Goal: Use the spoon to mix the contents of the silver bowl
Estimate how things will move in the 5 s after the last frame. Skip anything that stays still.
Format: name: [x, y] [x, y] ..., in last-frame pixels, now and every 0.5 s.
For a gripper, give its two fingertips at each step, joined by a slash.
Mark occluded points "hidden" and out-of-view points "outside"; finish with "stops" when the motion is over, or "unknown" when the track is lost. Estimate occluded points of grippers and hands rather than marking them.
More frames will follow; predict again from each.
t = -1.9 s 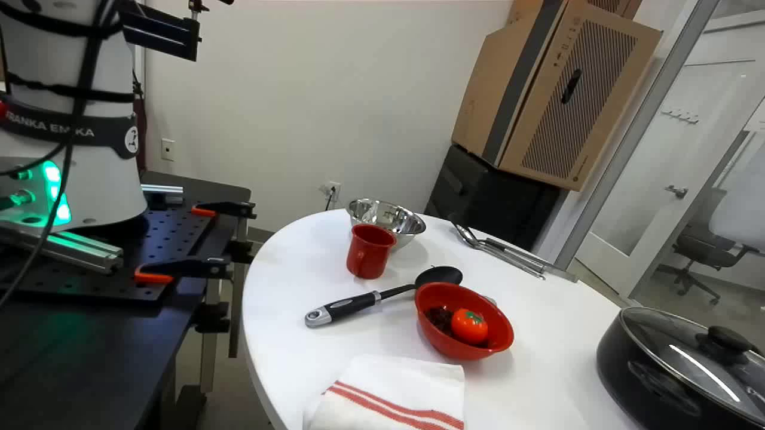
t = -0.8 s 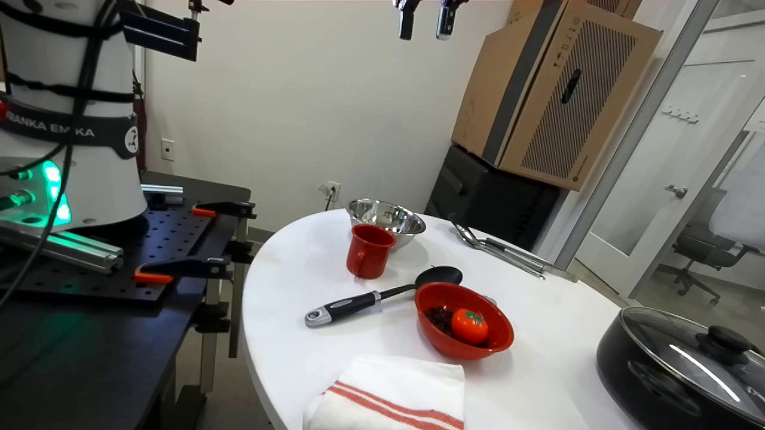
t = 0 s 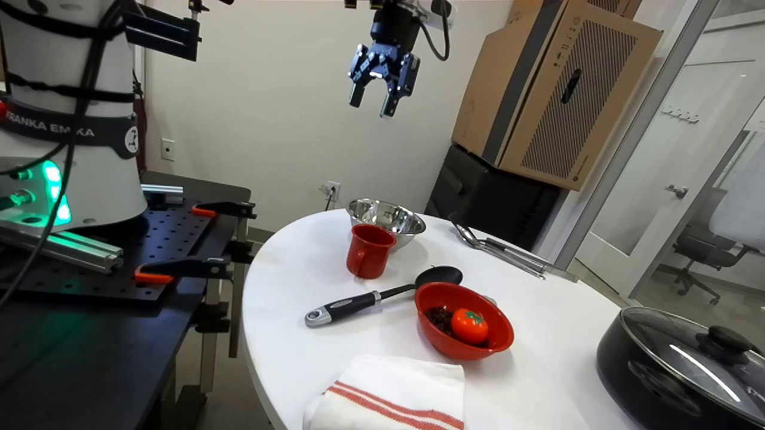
gripper: [386, 120]/[356, 109] [380, 126]/[351, 115] [356, 144]/[328, 130] [342, 172]/[316, 156] [355, 195]/[327, 180] [363, 202]/[334, 187] [357, 210]/[331, 194] [360, 221]/[338, 205] [364, 223]/[342, 208] stops

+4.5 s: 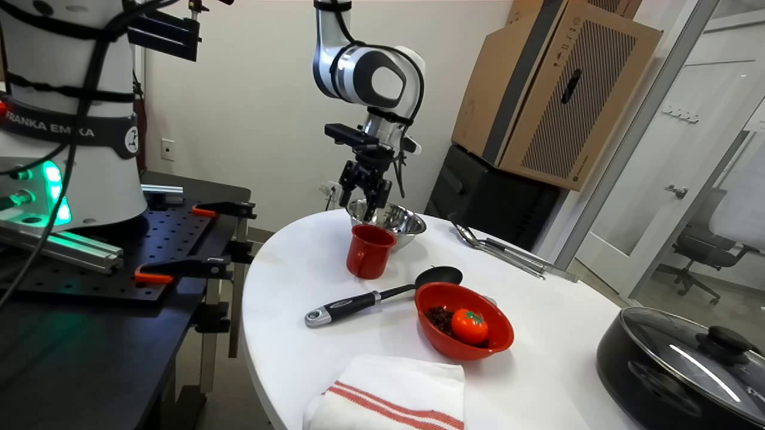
small metal spoon: [369, 216] [371, 216] [373, 216] [375, 216] [375, 216] [377, 217] [378, 217] [379, 217] [381, 217] [384, 219] [388, 220]
gripper: [365, 222]/[345, 208] [366, 222]/[346, 208] [363, 222]/[352, 213] [361, 217]/[360, 216] [364, 216]/[360, 214] [376, 214]/[360, 203] [382, 212]/[360, 198] [396, 219]/[373, 207] [397, 225]/[375, 214] [398, 232]/[379, 224] [394, 231]/[388, 229]

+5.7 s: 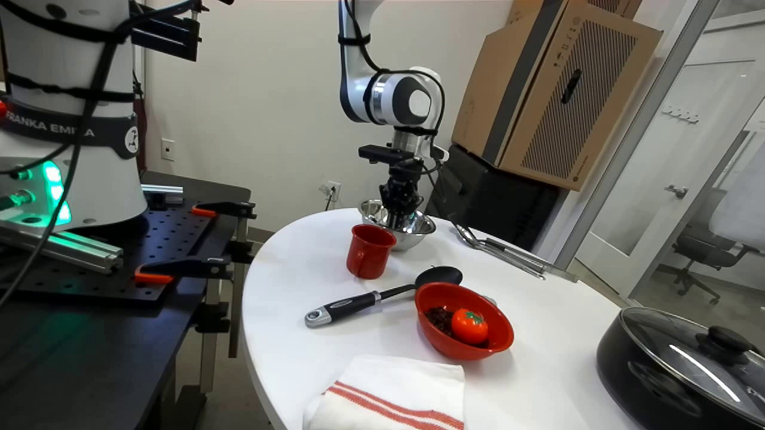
small metal spoon: [391, 221] [390, 221] [389, 221] [387, 222] [386, 222] [386, 219] [382, 215] [377, 212] [376, 208] stops
gripper: [396, 230]/[392, 228] [402, 232]/[384, 224] [398, 233]/[379, 225] [387, 234]/[381, 232] [385, 234]/[382, 232] [387, 229]/[384, 228] [375, 216]/[373, 214] [369, 218]/[366, 215] [380, 209]/[377, 207] [371, 205]/[368, 202] [374, 204]/[371, 201]

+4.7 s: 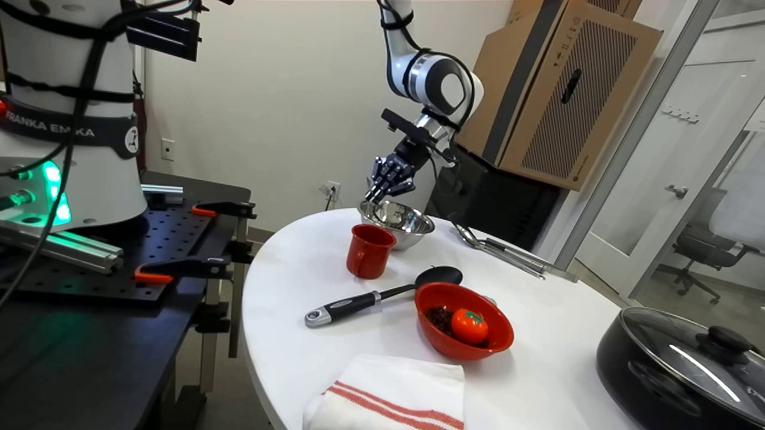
small metal spoon: [373, 205] [374, 206] [376, 206] [378, 207] [382, 212] [387, 216] [389, 218] [382, 215] [379, 214] [382, 215] [385, 216]
gripper: [372, 205]/[369, 202] [374, 204]/[371, 201] [369, 208]/[367, 205] [377, 208]/[375, 205] [374, 213]/[372, 211] [383, 221]/[380, 218] [391, 224]/[389, 222] [385, 221]/[383, 219] [373, 217]/[371, 215] [381, 218]/[379, 216] [384, 220]/[381, 217]

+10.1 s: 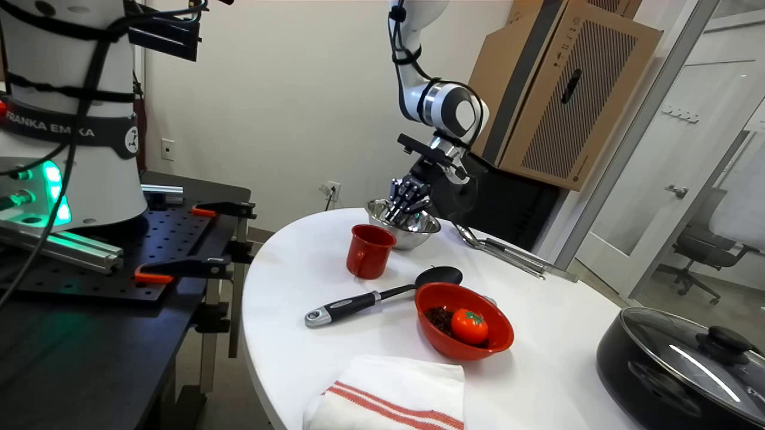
small metal spoon: [393, 216] [390, 210] [386, 205] [380, 202] [380, 208] [386, 211] [394, 212] [402, 214] [397, 209] [387, 203] [379, 203]
gripper: [392, 224]/[389, 222] [401, 228]/[397, 226] [381, 213]/[378, 211] [376, 211]/[373, 208] [375, 217]/[372, 214] [384, 221]/[381, 219] [391, 224]/[388, 222] [406, 227]/[402, 225] [398, 221]/[394, 219] [385, 213]/[381, 211] [378, 213]/[375, 211]

